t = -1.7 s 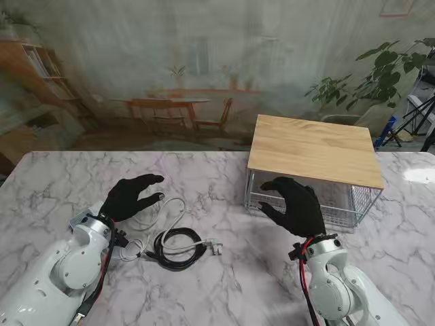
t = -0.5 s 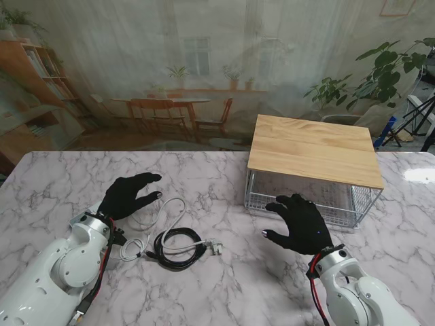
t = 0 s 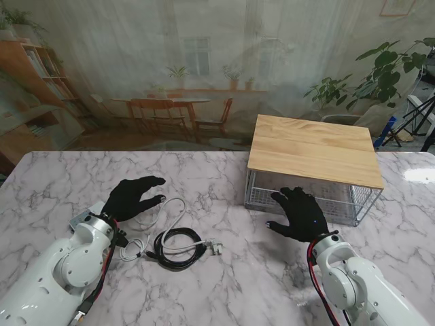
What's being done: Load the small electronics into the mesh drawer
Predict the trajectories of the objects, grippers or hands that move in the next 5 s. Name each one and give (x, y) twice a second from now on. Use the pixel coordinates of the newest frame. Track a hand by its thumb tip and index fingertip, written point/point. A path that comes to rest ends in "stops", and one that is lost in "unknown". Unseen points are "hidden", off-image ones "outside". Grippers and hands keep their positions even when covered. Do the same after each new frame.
white wire mesh drawer: (307, 194) (307, 194) (307, 194) (307, 194) (307, 194) (307, 197) (308, 204) (308, 215) (308, 225) (308, 229) (309, 231)
right hand: (266, 224)/(272, 195) (266, 221)/(271, 193) (268, 217)/(272, 188) (269, 214)/(274, 186) (278, 205)/(274, 188) (279, 205)/(275, 194) (277, 210)/(274, 201) (274, 222)/(271, 212) (271, 232)/(269, 223) (270, 237)/(268, 226) (269, 237)/(268, 219)

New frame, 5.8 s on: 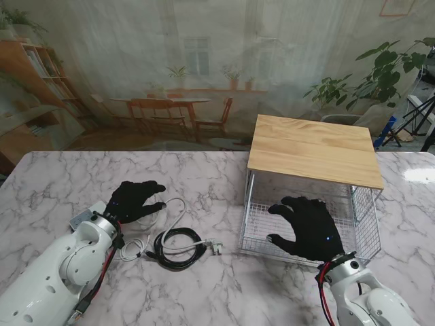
white power strip with cord: (90, 217) (90, 217) (90, 217) (90, 217) (90, 217) (90, 217) (89, 216) (87, 215) (86, 211) (86, 187) (104, 157)
left hand: (165, 205)/(164, 189) (145, 197)/(145, 178) (112, 214)/(102, 182) (103, 224)/(91, 196) (97, 230)/(85, 204) (94, 232)/(82, 208) (91, 231)/(80, 208) (87, 229)/(78, 206) (84, 224)/(76, 201) (85, 201)/(78, 177) (101, 172)/(96, 145)
right hand: (268, 238)/(269, 210) (259, 208)/(264, 182) (262, 210)/(268, 185) (262, 211)/(268, 186) (262, 211)/(268, 186) (262, 211)/(268, 186) (262, 210)/(268, 185) (263, 209)/(269, 185) (263, 209)/(270, 184) (266, 210)/(272, 183) (263, 209)/(267, 178)

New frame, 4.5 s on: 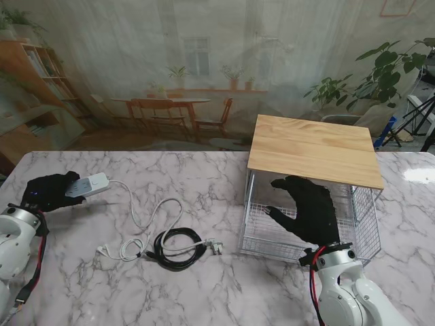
white power strip with cord: (86, 186) (105, 156) (135, 139) (162, 138) (184, 141) (200, 144) (207, 147) (207, 150) (208, 151) (207, 153) (202, 151)
left hand: (85, 200)/(78, 176) (101, 170)/(97, 143) (130, 154)/(128, 124) (155, 153)/(156, 122) (177, 155)/(179, 124) (193, 158)/(196, 126) (200, 161)/(203, 128) (201, 164)/(205, 131) (203, 166)/(207, 134) (201, 168)/(205, 137) (195, 170)/(199, 139)
right hand: (266, 210)/(272, 183) (263, 209)/(267, 178) (251, 202)/(254, 165) (245, 199)/(248, 154) (231, 188)/(232, 135) (215, 180)/(217, 126) (207, 177)/(211, 129) (206, 175)/(210, 135) (209, 174)/(211, 138) (210, 175)/(211, 139) (204, 173)/(206, 137)

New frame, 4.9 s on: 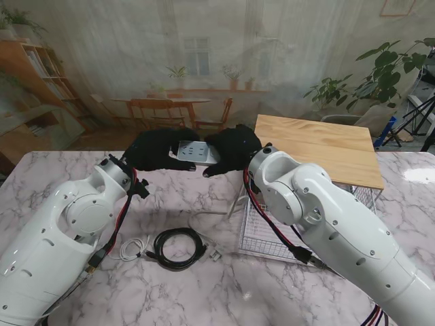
white power strip with cord: (202, 153) (204, 141) (206, 129) (209, 117) (205, 116) (204, 114) (209, 113) (219, 120) (225, 141) (226, 154) (218, 158)
coiled black cable: (177, 249) (177, 249) (177, 249) (177, 249) (177, 249) (177, 249) (177, 249) (173, 255) stops
left hand: (195, 168)/(198, 138) (193, 179)/(201, 146) (191, 189)/(203, 155) (190, 200)/(205, 163) (216, 207)/(230, 169) (228, 200)/(235, 181) (214, 194)/(217, 185) (188, 193)/(191, 187) (182, 190)/(185, 183) (183, 168)/(189, 163) (184, 148)/(192, 143)
right hand: (204, 175)/(205, 139) (206, 163)/(209, 127) (208, 152)/(212, 114) (210, 141)/(215, 103) (205, 140)/(210, 101) (205, 138)/(210, 99) (210, 138)/(217, 98) (220, 144)/(226, 107) (228, 161)/(230, 128) (229, 173)/(229, 141) (220, 179)/(224, 146)

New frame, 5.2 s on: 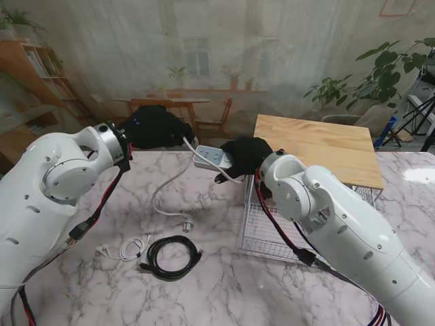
white power strip with cord: (215, 159) (201, 170) (195, 171) (196, 163) (201, 152) (207, 141) (213, 133) (217, 128) (219, 124) (227, 115) (229, 115)
left hand: (185, 141)/(193, 137) (191, 140)/(200, 136) (197, 143)/(206, 140) (203, 150)/(212, 146) (205, 161)/(216, 153) (205, 175)/(219, 161) (206, 189)/(222, 163) (209, 194)/(222, 170) (207, 190)/(214, 184) (195, 196)/(200, 189) (187, 203)/(192, 197)
right hand: (216, 181)/(222, 147) (202, 193)/(208, 157) (195, 195)/(203, 159) (194, 187)/(204, 152) (196, 177)/(210, 142) (201, 167)/(217, 133) (205, 159)/(223, 125) (208, 154)/(227, 120) (212, 149)/(230, 116) (219, 139)/(238, 107) (222, 137)/(240, 107)

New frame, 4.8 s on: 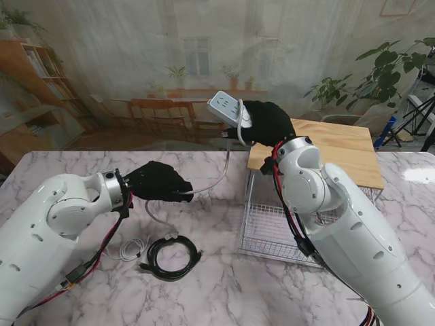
white power strip with cord: (230, 111) (226, 125) (220, 149) (208, 168) (196, 178) (190, 180) (185, 174) (191, 166) (195, 158) (204, 150) (208, 144)
left hand: (187, 200)/(192, 194) (187, 205)/(192, 199) (186, 192)/(192, 186) (187, 170)/(195, 165) (194, 160)/(203, 155) (194, 159)/(205, 155) (195, 165)/(205, 160) (192, 173)/(202, 167) (188, 178)/(198, 171) (188, 180)/(197, 173) (186, 182)/(198, 168)
right hand: (222, 134)/(241, 103) (221, 146)/(236, 116) (218, 169)/(227, 139) (209, 188)/(214, 156) (196, 199)/(203, 166) (189, 203)/(197, 169) (181, 197)/(194, 162) (186, 186)/(200, 152) (190, 180)/(206, 145) (197, 171)/(214, 137) (201, 166)/(219, 133)

